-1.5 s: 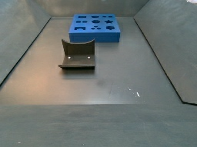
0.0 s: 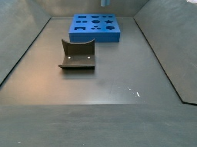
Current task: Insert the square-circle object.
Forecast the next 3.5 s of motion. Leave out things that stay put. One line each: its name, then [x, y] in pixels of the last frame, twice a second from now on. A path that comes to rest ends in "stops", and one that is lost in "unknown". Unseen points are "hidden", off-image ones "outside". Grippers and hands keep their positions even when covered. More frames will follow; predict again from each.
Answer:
light blue square-circle peg: [105, 3] [106, 5] [108, 6] [109, 7] [109, 7] [107, 8] [108, 10] [108, 11]

